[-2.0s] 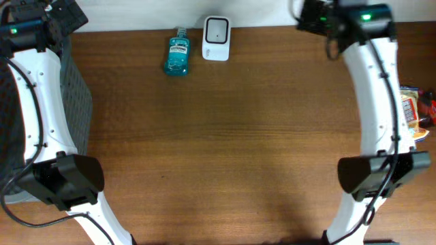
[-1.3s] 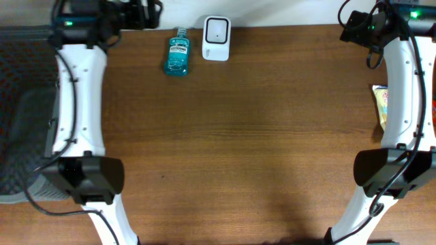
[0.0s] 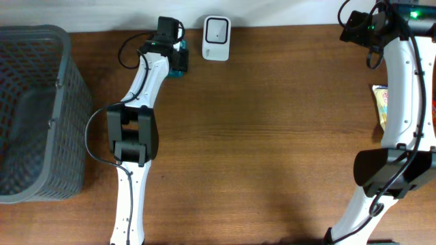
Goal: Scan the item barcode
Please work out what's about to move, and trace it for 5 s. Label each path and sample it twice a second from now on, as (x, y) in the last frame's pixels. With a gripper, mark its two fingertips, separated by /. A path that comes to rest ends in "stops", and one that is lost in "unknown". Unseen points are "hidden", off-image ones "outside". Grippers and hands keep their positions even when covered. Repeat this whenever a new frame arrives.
teal mouthwash bottle: (177, 55) (180, 51) (183, 47) (185, 45) (186, 45) (181, 64) (169, 109) stops
robot's left gripper: (165, 60)/(183, 61) (170, 40)/(189, 40) (191, 17)/(215, 17) (162, 31)/(184, 33) (174, 44)/(195, 51) (165, 74)/(182, 77) (156, 81)/(178, 82) (167, 82)/(183, 83) (170, 82)/(180, 83) (170, 73)/(174, 73) (154, 115)/(183, 114)

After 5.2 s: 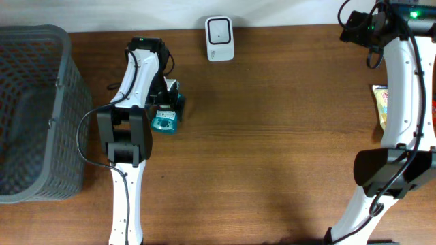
teal mouthwash bottle: (168, 110) (173, 110) (222, 116) (271, 122) (265, 108) (281, 123) (282, 124) (282, 124) (282, 124) (286, 121) (282, 119)
robot's left gripper: (152, 121)/(180, 121) (160, 116)/(178, 116) (189, 101)/(205, 99) (257, 121)/(272, 128) (259, 114)/(270, 112) (244, 117)/(263, 114) (147, 85)/(177, 78) (146, 87)/(176, 79) (147, 87)/(177, 79) (150, 86)/(180, 79) (157, 85)/(187, 79)
robot's right gripper: (348, 32)/(383, 44) (348, 32)/(383, 44) (348, 32)/(383, 44) (348, 32)/(383, 44) (348, 32)/(383, 43) (348, 32)/(383, 44) (344, 29)/(379, 41) (289, 113)/(311, 125) (285, 119)/(293, 126) (292, 116)/(295, 118) (279, 117)/(302, 117)

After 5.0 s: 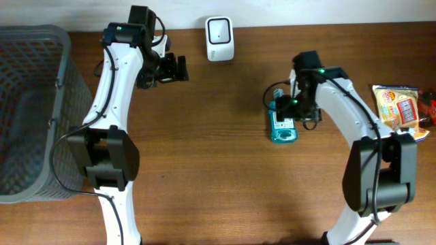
teal mouthwash bottle: (282, 118) (275, 117) (268, 115) (256, 117) (243, 118) (233, 116) (224, 109) (223, 81) (221, 52) (259, 39) (406, 72)
robot's left gripper: (158, 85)/(188, 79) (210, 110)/(231, 109) (215, 116)/(236, 116) (178, 111)/(198, 105) (171, 111)/(194, 106) (155, 110)/(182, 102) (156, 108)/(183, 100) stops
robot's right gripper: (279, 117)/(302, 118) (278, 119)/(282, 121) (270, 114)/(272, 115) (244, 128)/(261, 129) (229, 109)/(258, 110) (213, 121)/(240, 123) (216, 116)/(234, 116) (223, 62)/(240, 61) (212, 38)/(228, 37) (231, 23)/(248, 24) (428, 68)/outside

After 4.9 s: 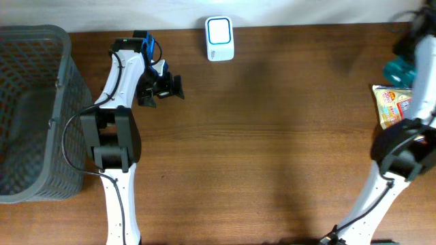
teal mouthwash bottle: (405, 67) (409, 92) stops
robot's right gripper: (408, 53)/(424, 65) (424, 75)/outside (423, 75)/(434, 85) (374, 95)/(411, 114) (315, 189)/(354, 189) (312, 179)/(353, 169) (287, 168)/(322, 145) (287, 156)/(322, 138) (289, 155)/(324, 139) (297, 150)/(333, 138) (300, 151)/(337, 142)

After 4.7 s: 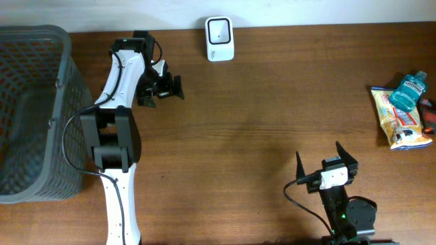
robot's left gripper: (156, 106)/(183, 98) (156, 106)/(183, 98) (157, 108)/(184, 100) (162, 68)/(196, 75) (155, 133)/(187, 147) (146, 146)/(180, 161) (130, 152)/(166, 160) (113, 156)/(150, 154) stops

